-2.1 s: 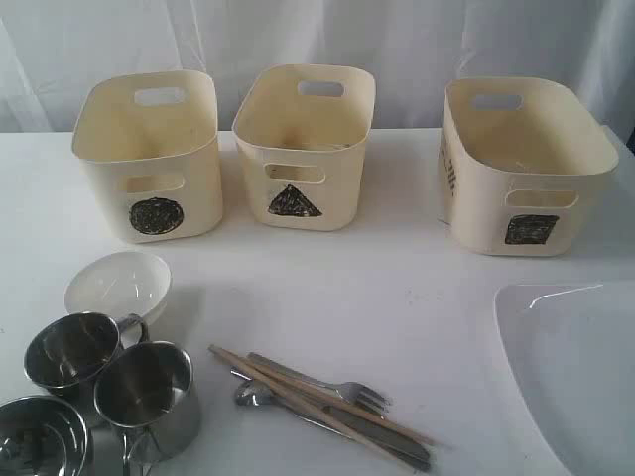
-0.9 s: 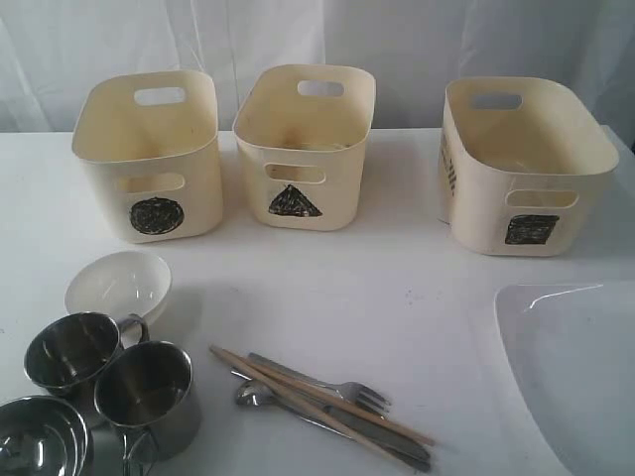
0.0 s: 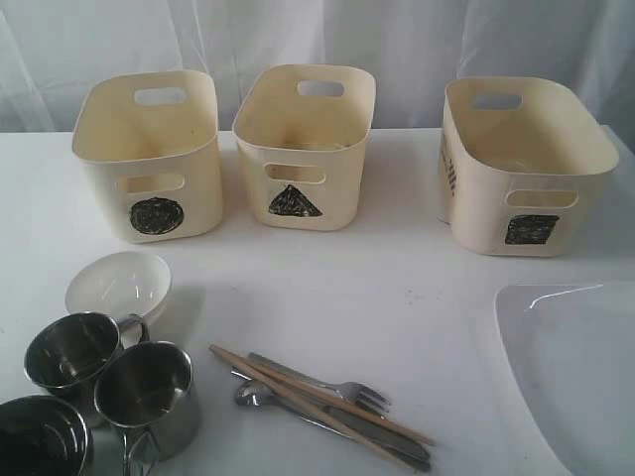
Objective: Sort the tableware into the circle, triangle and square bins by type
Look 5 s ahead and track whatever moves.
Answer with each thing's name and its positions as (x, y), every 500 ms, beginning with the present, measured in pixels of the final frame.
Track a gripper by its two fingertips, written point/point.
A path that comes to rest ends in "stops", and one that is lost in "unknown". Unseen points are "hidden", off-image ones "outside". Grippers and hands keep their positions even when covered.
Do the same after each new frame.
steel bowl: (32, 448) (32, 448) (42, 454) (42, 455) (29, 294) (72, 81) (134, 85) (162, 139) (162, 157) stops
robot's left gripper: outside/(22, 438) outside/(23, 431) outside/(2, 460) outside/(1, 450) outside outside (125, 78)/(135, 80) (147, 128)/(156, 131) (142, 121)/(161, 129) (113, 66)/(162, 88) (67, 69)/(71, 69)

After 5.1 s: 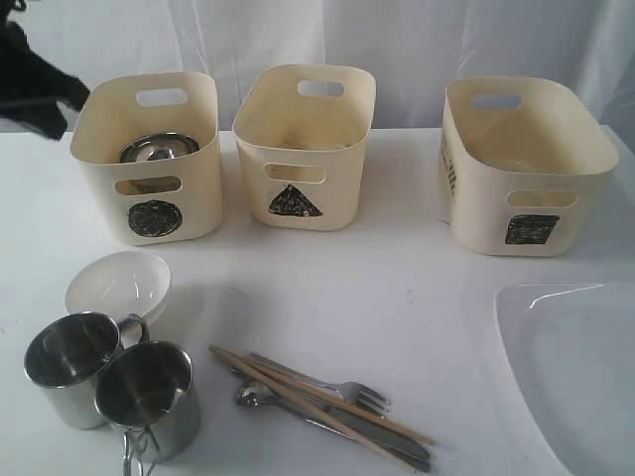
white bowl: (118, 291) (118, 291) (118, 291) (119, 291) (117, 281) (89, 155) (88, 47) (119, 92) (144, 137) (163, 157) (163, 157)
steel mug: (80, 368) (80, 368) (80, 368) (78, 371) (67, 383) stops
robot's left gripper: (69, 119)/(73, 119) (32, 247)/(36, 248) (57, 279)/(118, 274) (86, 309)/(107, 307) (92, 293)/(101, 292) (54, 167)/(64, 167) outside (101, 56)/(113, 58) (76, 32)/(133, 41) (25, 87)/(29, 87) outside/(7, 311)

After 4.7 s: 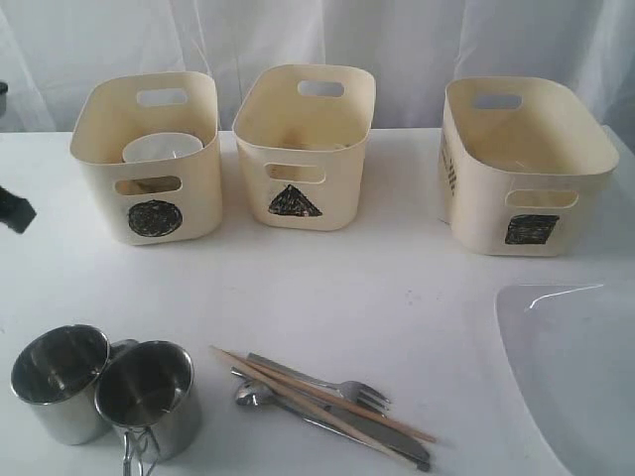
steel mug: (67, 383) (67, 383) (67, 383) (67, 383) (67, 383) (67, 378) (65, 356) (82, 141) (107, 39) (143, 107) (157, 134)
robot's left gripper: outside (21, 332)/(57, 336) (27, 305)/(77, 313) (21, 354)/(70, 364) (28, 355)/(77, 363) (44, 360)/(68, 362) (49, 341)/(62, 342) outside/(3, 24) (108, 31)/(119, 32) (102, 56)/(148, 57) (79, 34)/(130, 33)

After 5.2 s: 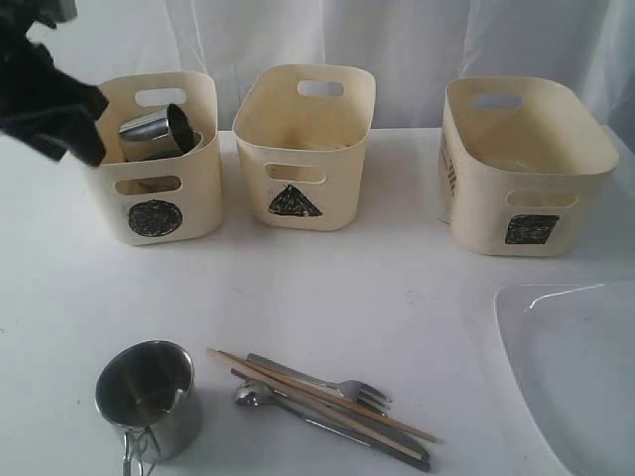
steel mug: (157, 134) (157, 134) (157, 134) (157, 134) (157, 134) (157, 134) (157, 134) (157, 134) (157, 134) (157, 139) (161, 150)
steel mug with wire handle: (148, 404) (148, 404) (183, 410) (181, 414) (175, 411) (164, 405) (159, 383) (152, 175) (135, 72) (161, 110) (160, 117)
robot's left gripper: (73, 145)/(121, 146) (107, 276)/(150, 265) (125, 369)/(163, 363) (152, 369)/(185, 364) (129, 390)/(165, 391) (131, 391)/(167, 390) (152, 390)/(159, 389) (119, 106)/(127, 107) (126, 68)/(134, 69) (134, 87)/(161, 92) outside

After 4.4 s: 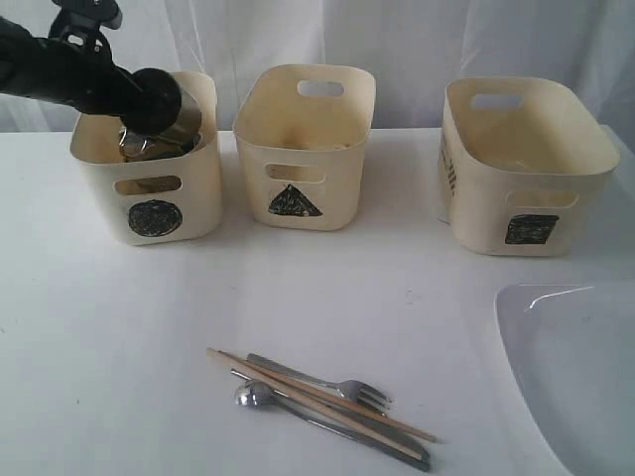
steel mug: (157, 137) (160, 147) (163, 158) (167, 169) stops
steel mug with wire handle: (161, 108) (160, 115) (159, 123) (158, 130) stops
robot's left gripper: (142, 89)/(152, 91) (100, 21)/(151, 31) outside outside outside outside outside outside outside outside outside

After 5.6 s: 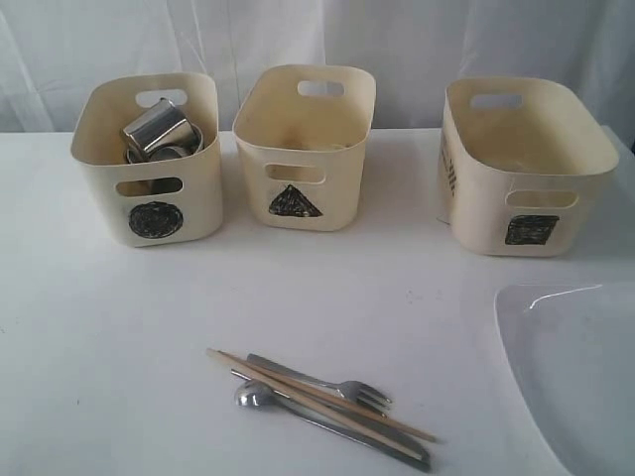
robot's right gripper: outside outside outside outside outside (555, 51)/(555, 51) outside (443, 396)/(443, 396) (391, 469)/(405, 417) outside/(399, 442) (398, 470)/(401, 460)

